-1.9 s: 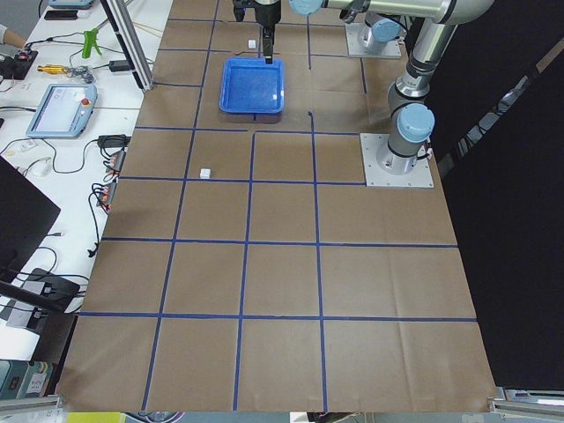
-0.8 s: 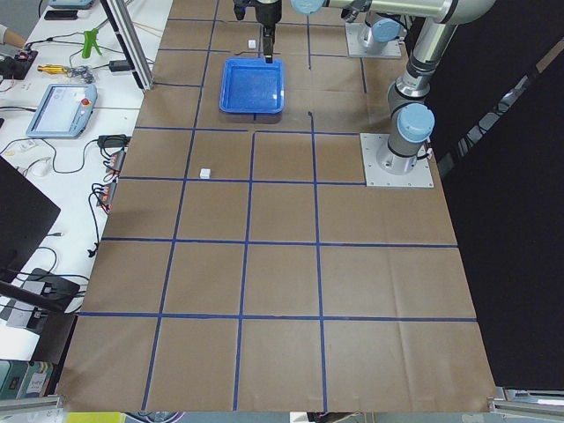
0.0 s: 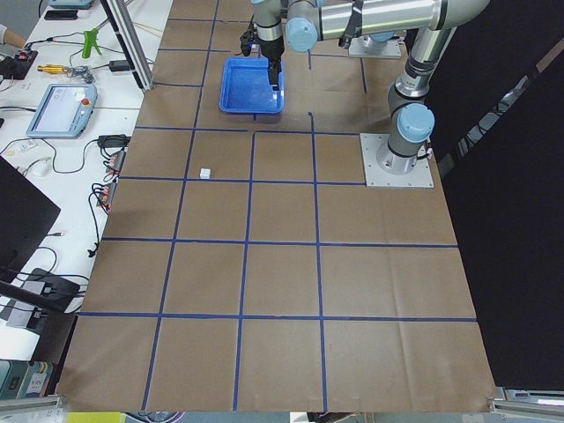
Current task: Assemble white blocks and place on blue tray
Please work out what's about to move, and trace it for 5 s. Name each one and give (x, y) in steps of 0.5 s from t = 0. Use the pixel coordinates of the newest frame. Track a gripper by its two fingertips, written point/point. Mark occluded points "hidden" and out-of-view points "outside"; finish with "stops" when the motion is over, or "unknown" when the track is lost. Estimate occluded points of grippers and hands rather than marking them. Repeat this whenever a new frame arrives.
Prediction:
white block: (205, 174) (205, 174) (205, 174) (205, 174) (205, 174) (205, 174) (205, 174) (205, 174) (205, 174) (211, 145) (227, 108)
robot's left gripper: (276, 89)/(279, 73) (271, 111)/(276, 95) (254, 131)/(271, 119) (216, 155)/(240, 150) (201, 162)/(225, 162) (202, 168)/(225, 169) (200, 171)/(223, 172) (199, 172)/(221, 174) (202, 173)/(212, 174) (205, 150)/(214, 151) (224, 105)/(233, 106)
robot's right gripper: outside outside (263, 2)/(244, 3) (265, 25)/(247, 26) (262, 36)/(244, 36) (262, 40)/(244, 40) (261, 41)/(244, 41) (260, 43)/(245, 43) (256, 44)/(247, 44) (255, 44)/(248, 44) (249, 36)/(242, 35)

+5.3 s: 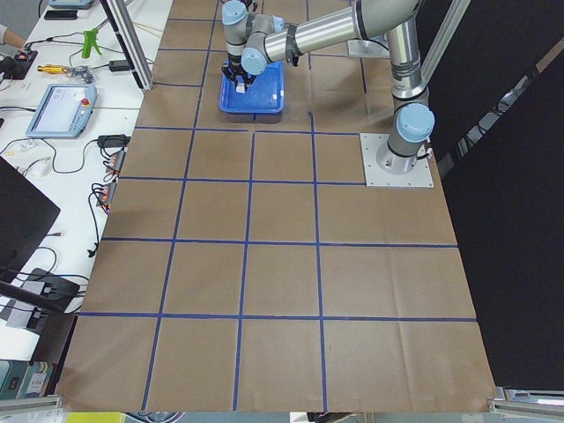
white block: (241, 88) (252, 86) (256, 86) stops
white block: hidden (241, 28) (242, 30) (242, 32) (242, 35) (245, 39) (246, 51) (247, 63) (250, 73) (252, 79) (254, 80)
robot's left gripper: (238, 89)/(246, 91) (253, 85)/(260, 86) (253, 89)/(260, 90) (254, 91)/(261, 91) (250, 88)/(265, 88) (253, 75)/(274, 74) (270, 50)/(294, 46) (272, 44)/(293, 35) (258, 57)/(270, 43) (260, 62)/(266, 46) (258, 58)/(264, 42)
robot's right gripper: (247, 29)/(240, 28) (247, 28)/(240, 27) (247, 30)/(240, 29) (248, 32)/(241, 31) (248, 35)/(241, 35) (250, 39)/(243, 39) (252, 51)/(245, 50) (252, 63)/(245, 61) (256, 74)/(248, 72) (257, 79)/(250, 78) (260, 81)/(252, 80)

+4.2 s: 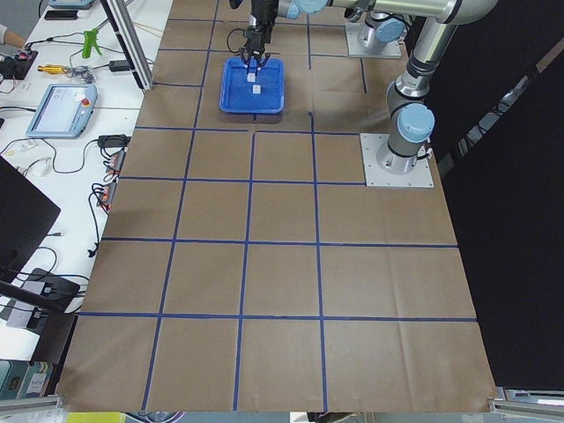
robot's left gripper: (258, 61)/(266, 45) (261, 60)/(267, 44) (257, 56)/(260, 38) (265, 55)/(265, 35) (268, 55)/(270, 36) (272, 54)/(273, 36) stops

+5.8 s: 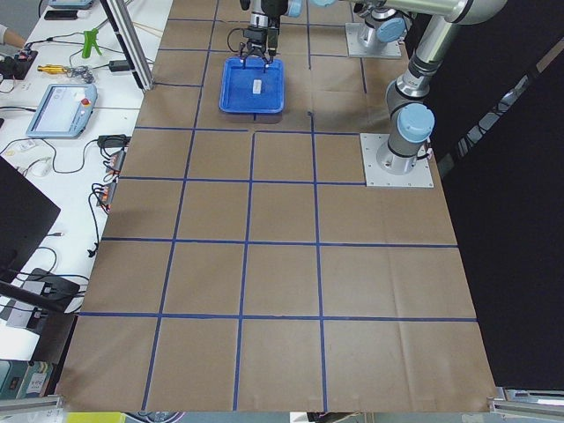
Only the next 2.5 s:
robot's right gripper: (264, 75)/(246, 72) (265, 57)/(247, 54) (269, 34)/(254, 29) (268, 7)/outside outside outside

